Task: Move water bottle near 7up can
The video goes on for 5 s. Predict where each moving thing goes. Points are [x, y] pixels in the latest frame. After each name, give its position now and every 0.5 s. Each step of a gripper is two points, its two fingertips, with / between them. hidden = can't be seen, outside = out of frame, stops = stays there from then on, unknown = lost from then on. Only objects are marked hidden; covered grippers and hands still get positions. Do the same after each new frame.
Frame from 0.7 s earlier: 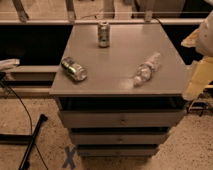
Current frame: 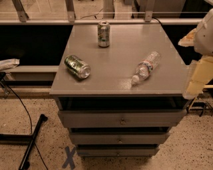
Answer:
clear plastic water bottle: [147, 67] [148, 67] [148, 67] [148, 67] [148, 67] [147, 66] [145, 64] [143, 59] [136, 49] [130, 43] [125, 41]
robot gripper: [179, 44]/[188, 97] [166, 39]/[181, 85] [153, 34]/[174, 73] [144, 37]/[166, 72] [138, 43]/[161, 73] [135, 54]/[153, 74] [136, 60]/[148, 73] [134, 57]/[145, 69] [129, 46]/[138, 59] [122, 39]/[131, 53] [117, 38]/[125, 51]

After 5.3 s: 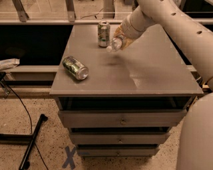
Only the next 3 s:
clear plastic water bottle: [122, 40] [120, 38] [119, 39] [118, 39] [116, 42] [115, 44] [115, 44]
robot gripper: [114, 37]/[122, 49] [112, 35]/[120, 47] [112, 36]/[119, 48] [110, 35]/[119, 48] [108, 29]/[123, 52] [108, 21]/[129, 54] [114, 17]/[133, 51]

